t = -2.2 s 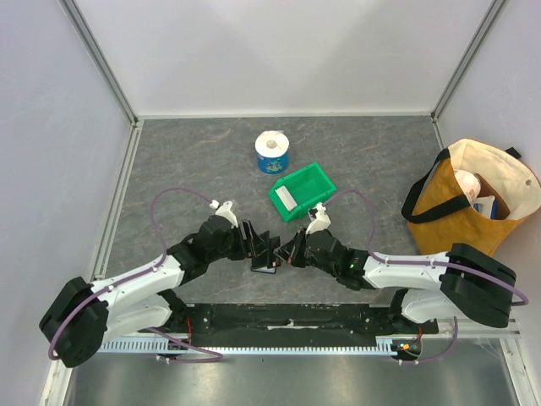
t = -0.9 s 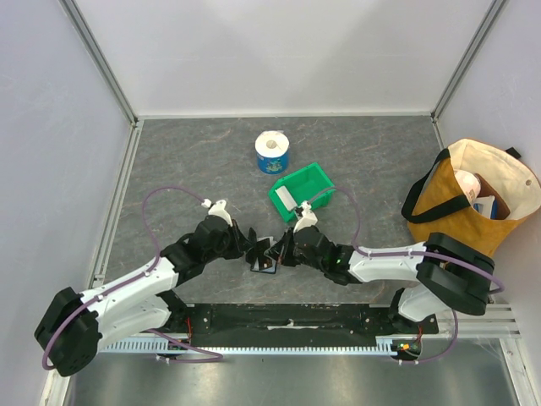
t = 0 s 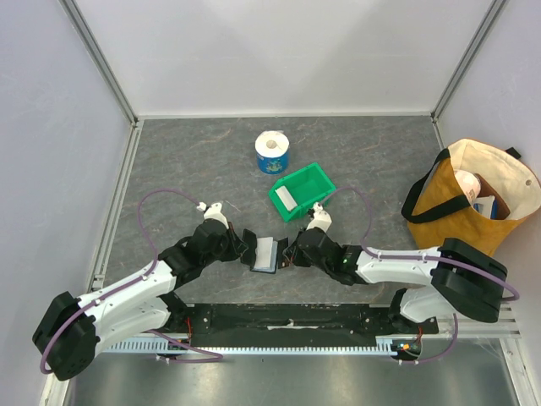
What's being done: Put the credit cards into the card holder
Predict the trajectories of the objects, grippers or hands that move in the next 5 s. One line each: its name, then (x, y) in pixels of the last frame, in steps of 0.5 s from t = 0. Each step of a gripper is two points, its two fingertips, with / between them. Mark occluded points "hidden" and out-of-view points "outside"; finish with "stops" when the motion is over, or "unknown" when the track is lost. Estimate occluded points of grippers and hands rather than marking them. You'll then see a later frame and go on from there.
black card holder: (260, 254) (260, 254) (260, 254) (255, 254) (256, 256) (266, 260) stops
black credit card: (283, 253) (281, 253) (279, 251) (272, 252) (262, 252) (264, 254) (279, 257) stops
robot's left gripper: (246, 245)/(246, 245) (245, 246)/(245, 246) (244, 246)/(244, 246) (239, 251)/(239, 251) (238, 256)/(238, 256) (247, 256)/(247, 256) stops
robot's right gripper: (285, 252)/(285, 252) (283, 251)/(283, 251) (280, 250)/(280, 250) (272, 252)/(272, 252) (263, 250)/(263, 250) (265, 252)/(265, 252) (280, 253)/(280, 253) (284, 258)/(284, 258) stops

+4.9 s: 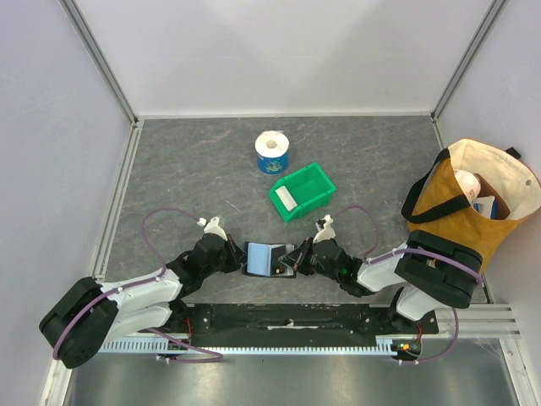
black credit card: (278, 261) (280, 256) (276, 257) (274, 257) (274, 259) (270, 258) (269, 259) (264, 259) (259, 258) stops
robot's right gripper: (280, 259)/(280, 259) (282, 255)/(282, 255) (279, 256)/(279, 256) (276, 256)/(276, 256) (276, 258)/(276, 258) (269, 258)/(269, 258) (273, 256)/(279, 258) (266, 256)/(272, 257) (263, 258)/(265, 258) (276, 224)/(290, 223) (284, 193)/(302, 191)

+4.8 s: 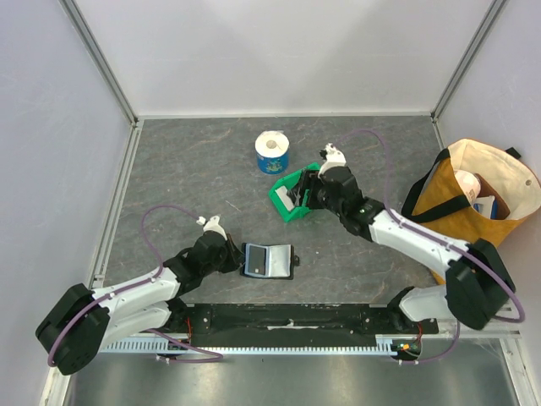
robot's right gripper: (289, 193)/(306, 193) (281, 195)/(300, 192) (277, 197)/(295, 194) (277, 197)/(290, 195) (281, 195)/(290, 193) (286, 193)/(288, 193) (290, 190)/(291, 190) (282, 194)/(297, 193) (283, 198)/(291, 198) (284, 195)/(289, 195) (287, 195)/(287, 195)

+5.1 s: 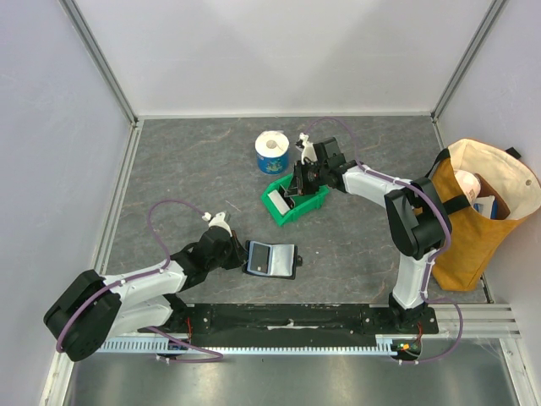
black card holder: (270, 260) (272, 249) (274, 242) (278, 240) (279, 239) (280, 239) (279, 238) (279, 235) (281, 233) (279, 238) (277, 242)
black credit card: (260, 258) (261, 248) (264, 241) (268, 238) (269, 236) (270, 236) (270, 233) (270, 230) (272, 228) (269, 235) (267, 239)
robot's left gripper: (250, 255)/(250, 255) (252, 249)/(252, 249) (257, 232)/(257, 232) (260, 232)/(260, 232) (260, 230)/(260, 230) (261, 230)/(261, 230) (261, 228)/(261, 228) (262, 221)/(262, 221) (264, 219)/(264, 219) (261, 230)/(261, 230) (257, 233)/(257, 233)
robot's right gripper: (287, 195)/(287, 195) (282, 195)/(290, 195) (276, 193)/(288, 193) (272, 201)/(282, 201) (275, 201)/(280, 201) (276, 201)/(278, 201) (277, 200)/(278, 200) (274, 198)/(280, 198) (275, 194)/(287, 194) (282, 196)/(296, 196) (281, 198)/(296, 198)

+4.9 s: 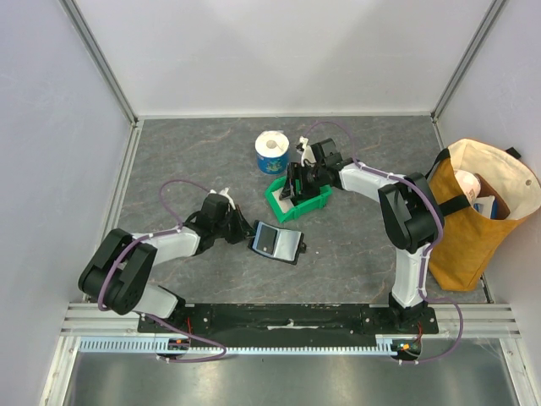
black card holder: (276, 243) (279, 237) (282, 234) (283, 233) (282, 236) stops
black credit card: (266, 239) (269, 234) (272, 229) (274, 228) (273, 232) stops
robot's left gripper: (257, 233)/(257, 233) (259, 229)/(259, 229) (266, 219)/(266, 219) (268, 218)/(268, 218) (263, 226)/(263, 226) stops
robot's right gripper: (282, 198)/(296, 198) (280, 197)/(295, 197) (276, 197)/(291, 197) (277, 197)/(289, 198) (277, 194)/(292, 194) (280, 195)/(292, 194) (283, 196)/(289, 195) (284, 194)/(289, 194) (287, 193)/(288, 193) (291, 189)/(301, 189) (280, 194)/(294, 193)

